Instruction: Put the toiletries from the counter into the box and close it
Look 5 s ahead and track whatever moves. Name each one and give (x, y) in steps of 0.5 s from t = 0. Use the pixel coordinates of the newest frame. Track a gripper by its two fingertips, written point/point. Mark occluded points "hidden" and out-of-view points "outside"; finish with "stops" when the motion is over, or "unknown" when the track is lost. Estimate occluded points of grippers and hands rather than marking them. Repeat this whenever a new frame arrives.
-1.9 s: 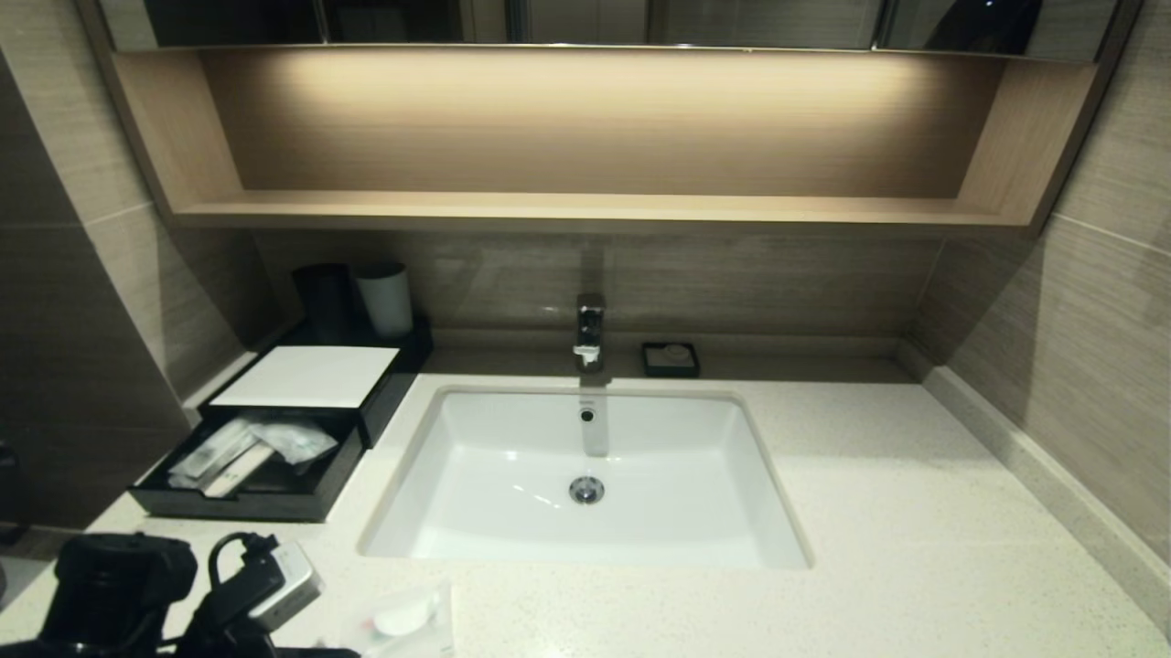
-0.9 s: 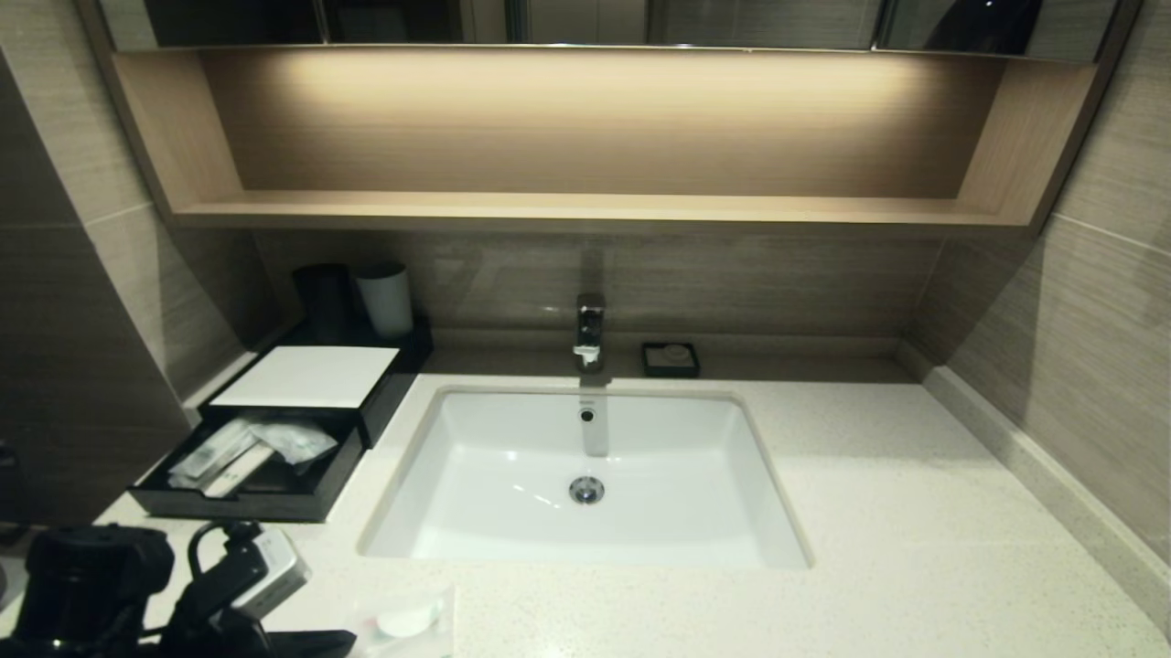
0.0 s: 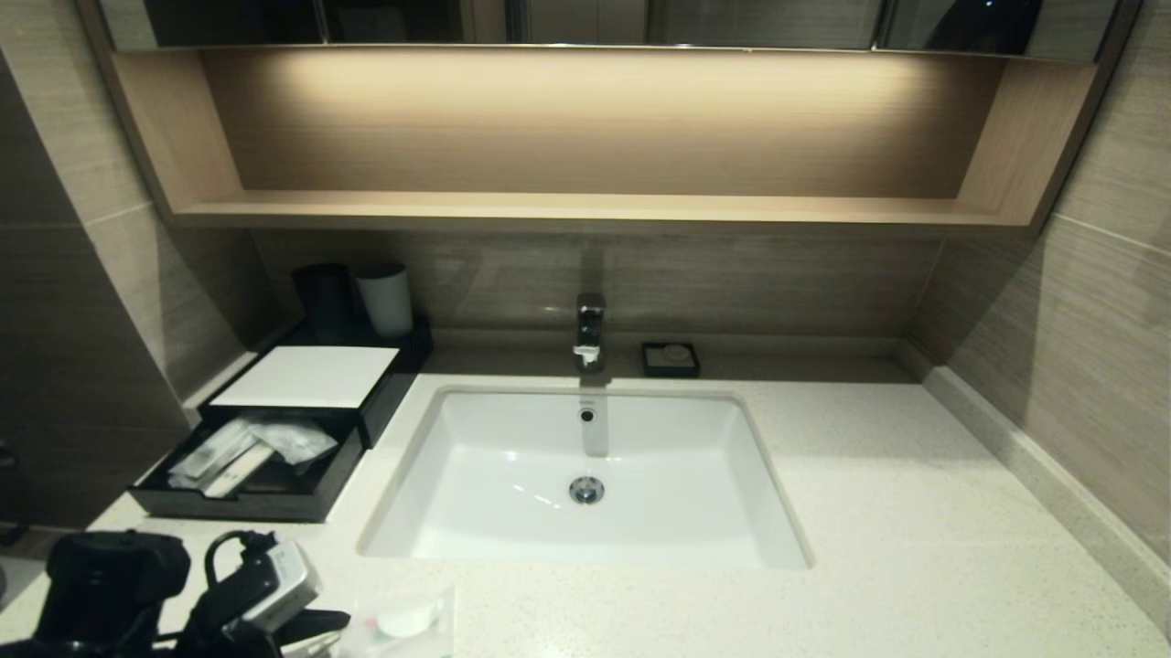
white plastic toiletry packet: (397, 631) (397, 631) (397, 631) (399, 631) (405, 631) (399, 623) (381, 558) (348, 480) (312, 431) (283, 419) (267, 421)
robot's left gripper: (345, 620)/outside (344, 618)/outside (342, 623)/outside (342, 632)/outside (349, 649)/outside (347, 650)/(349, 653) (332, 587)/(333, 589) (315, 506)/(317, 508) (279, 459)/(282, 460) (241, 450)/(243, 450) (236, 451)/(239, 451)

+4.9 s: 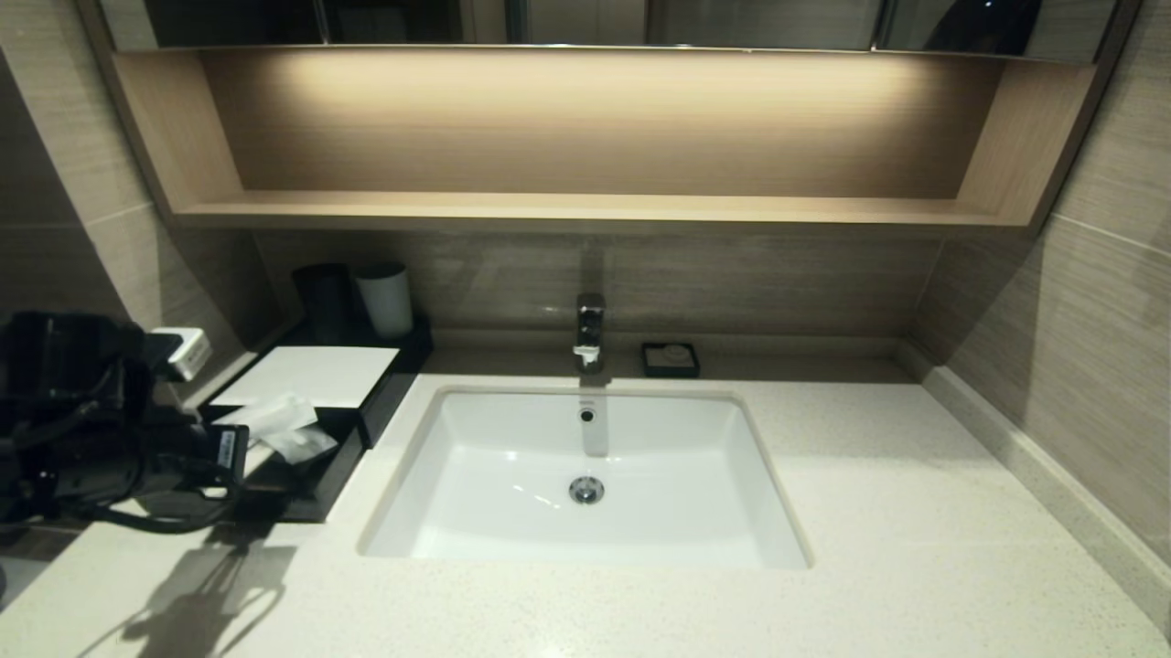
white plastic toiletry packet: (267, 419) (268, 429) (269, 439) (276, 443) (285, 443) (294, 442) stops
robot's left gripper: (234, 448)/(237, 448) (229, 467)/(232, 467) (220, 473)/(223, 472) (231, 471)/(234, 471) (242, 466)/(244, 466) (260, 465)/(263, 465) (278, 461)/(281, 460) (291, 455)/(293, 455) (297, 452)/(300, 452) (266, 448)/(320, 445) (223, 437)/(307, 432)

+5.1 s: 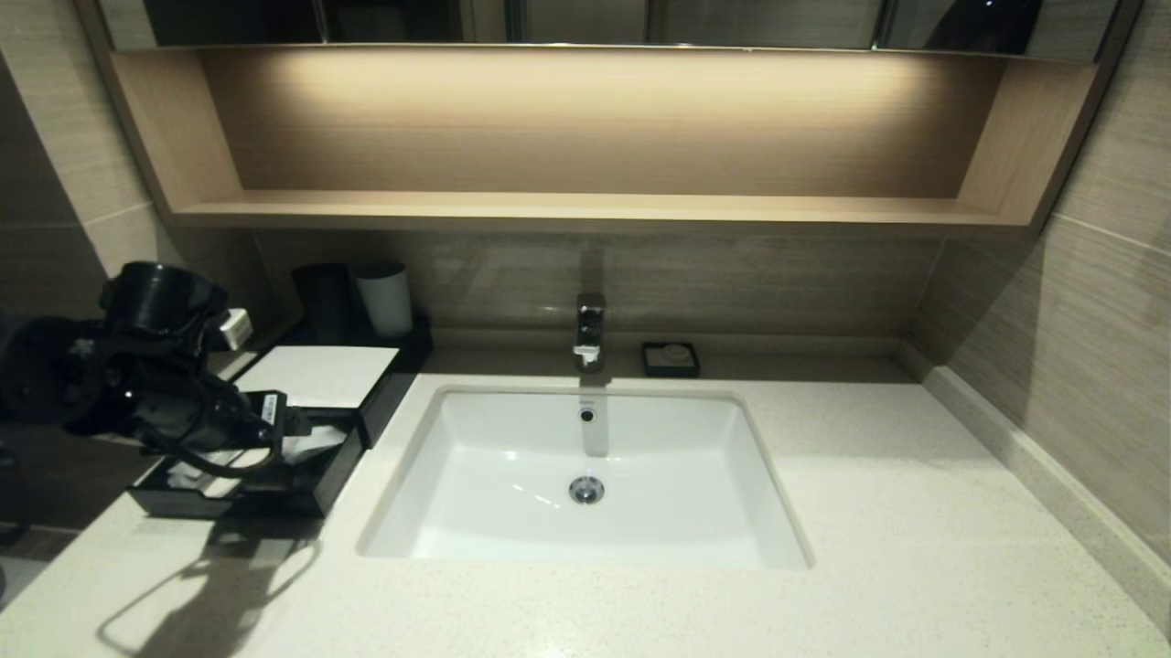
white plastic toiletry packet: (302, 439) (302, 439) (302, 439) (302, 439) (302, 439) (302, 439) (302, 438) (302, 437) (303, 435) (307, 428) (315, 417)
black box drawer: (252, 464) (252, 464) (252, 464) (252, 464) (252, 464) (252, 464) (253, 464) (254, 463) (256, 460) (263, 451) (276, 435)
robot's left gripper: (216, 438)/(304, 433) (196, 449)/(252, 445) (204, 456)/(206, 455) (193, 481)/(196, 481) (204, 506)/(207, 505) (205, 517)/(207, 516) (212, 521)/(214, 520) (219, 513)/(222, 512) (226, 507)/(229, 507) (237, 496)/(240, 496) (261, 479)/(263, 479)

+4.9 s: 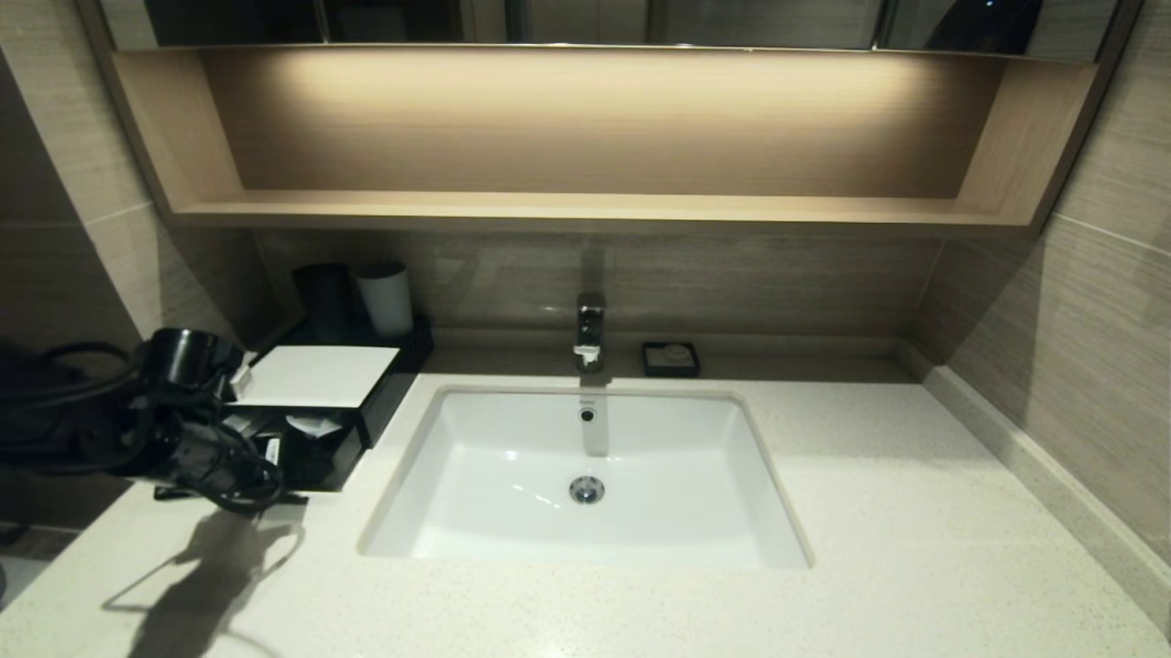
black box drawer: (274, 437) (283, 426) (291, 416) (297, 408) stops
robot's left gripper: (258, 481)/(260, 480) (270, 466)/(272, 466) (276, 450)/(278, 449) (282, 443)/(284, 443) (286, 434)/(288, 434) (288, 429)/(290, 428) (273, 436)/(276, 436) (236, 404)/(239, 403) (189, 385)/(192, 384) (153, 411)/(156, 411) (113, 442)/(117, 441)

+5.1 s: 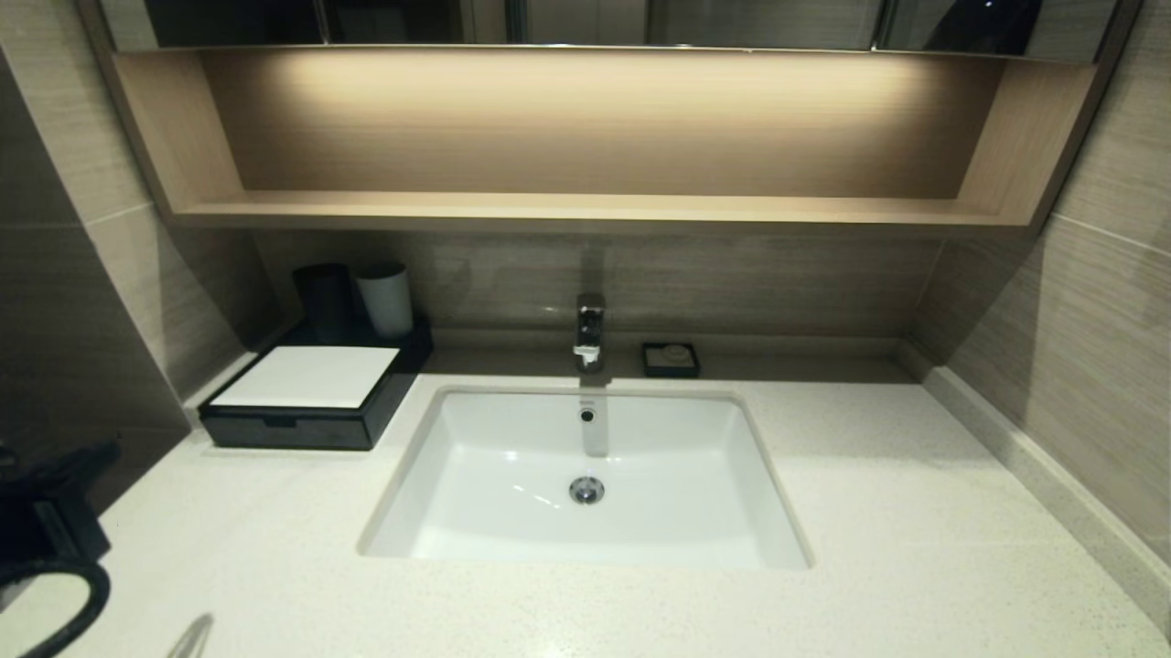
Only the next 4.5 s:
robot's left gripper: (110, 448)/(113, 448) (109, 568)/(113, 568) (80, 623)/(83, 623) outside outside outside outside stops

